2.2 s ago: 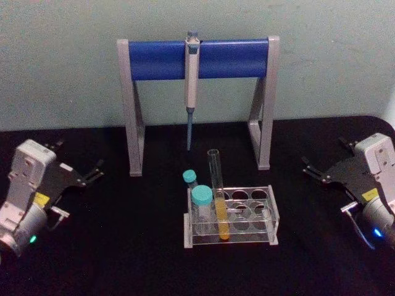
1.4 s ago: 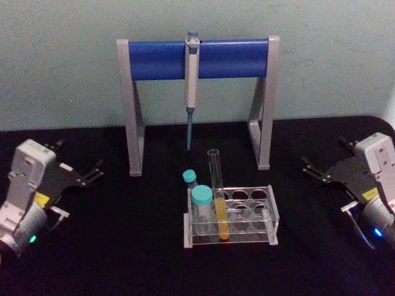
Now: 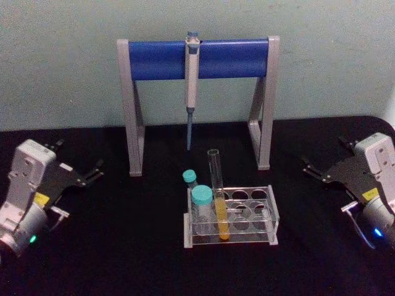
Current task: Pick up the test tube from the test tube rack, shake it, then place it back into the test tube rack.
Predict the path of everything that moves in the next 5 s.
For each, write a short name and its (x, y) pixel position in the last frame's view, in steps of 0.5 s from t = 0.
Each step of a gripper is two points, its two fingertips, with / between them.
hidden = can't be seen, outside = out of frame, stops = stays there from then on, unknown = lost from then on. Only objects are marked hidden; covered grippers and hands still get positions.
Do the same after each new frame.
robot's right gripper: (306, 158)/(342, 139) (305, 165)/(340, 144) (286, 188)/(320, 163) (243, 203)/(272, 175) (218, 194)/(245, 168) (210, 187)/(237, 163) (207, 186)/(234, 161) (204, 184)/(231, 160) (205, 183)/(230, 161) (212, 177)/(224, 166) (216, 174)/(222, 169)

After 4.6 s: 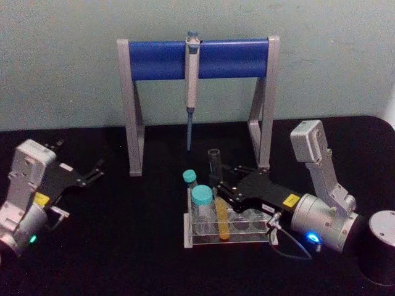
glass test tube with orange liquid: (219, 194) (220, 193) (222, 191) (222, 189) (226, 178) (232, 150) (242, 144) (253, 143) (263, 143) (235, 155) (236, 136)
robot's right gripper: (213, 176)/(223, 167) (216, 174)/(222, 169) (217, 173)/(223, 167) (218, 171)/(225, 164) (223, 165)/(230, 158) (232, 134)/(240, 128) (236, 114)/(244, 108) (244, 112)/(252, 106) (263, 128)/(271, 122) (235, 138)/(242, 132) (236, 120)/(244, 114)

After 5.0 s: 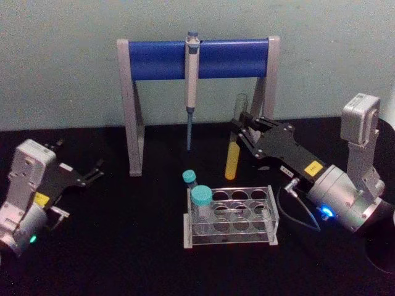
glass test tube with orange liquid: (236, 136) (246, 133) (263, 148) (253, 154) (233, 151) (243, 136) (244, 136) (255, 137) (262, 156) (244, 162) (232, 149)
robot's right gripper: (236, 120)/(244, 114) (247, 116)/(255, 110) (270, 124)/(278, 118) (250, 152)/(258, 145) (230, 133)/(237, 127) (243, 120)/(251, 115) (245, 119)/(253, 114) (253, 119)/(260, 114) (270, 137)/(278, 132) (239, 153)/(246, 147) (230, 130)/(237, 124)

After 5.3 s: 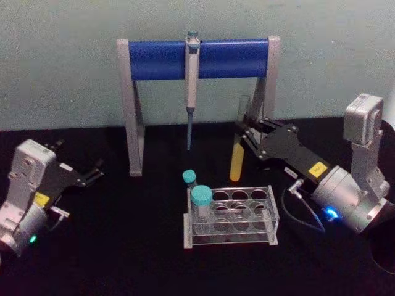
glass test tube with orange liquid: (239, 138) (243, 136) (242, 138) (241, 139) (237, 150) (231, 167) (231, 174) (228, 181) (225, 189) (223, 195) (223, 198)
robot's right gripper: (240, 121)/(247, 116) (243, 120)/(251, 114) (242, 122)/(249, 116) (242, 123)/(249, 117) (238, 133)/(245, 127) (232, 151)/(238, 144) (231, 158)/(238, 151) (228, 165)/(234, 158) (223, 174)/(230, 167) (222, 180)/(228, 173) (221, 183)/(228, 177)

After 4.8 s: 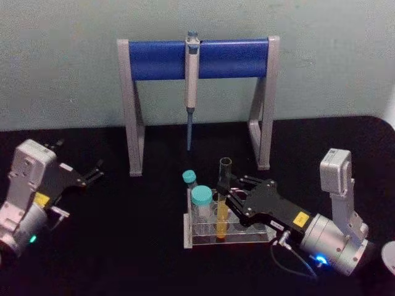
robot's right gripper: (222, 182)/(228, 176) (222, 183)/(228, 176) (218, 185)/(230, 173) (212, 192)/(236, 168) (211, 193)/(237, 167) (221, 170)/(249, 142) (277, 131)/(318, 112) (291, 159)/(330, 148) (286, 188)/(321, 178) (283, 195)/(318, 185) (283, 195)/(318, 185)

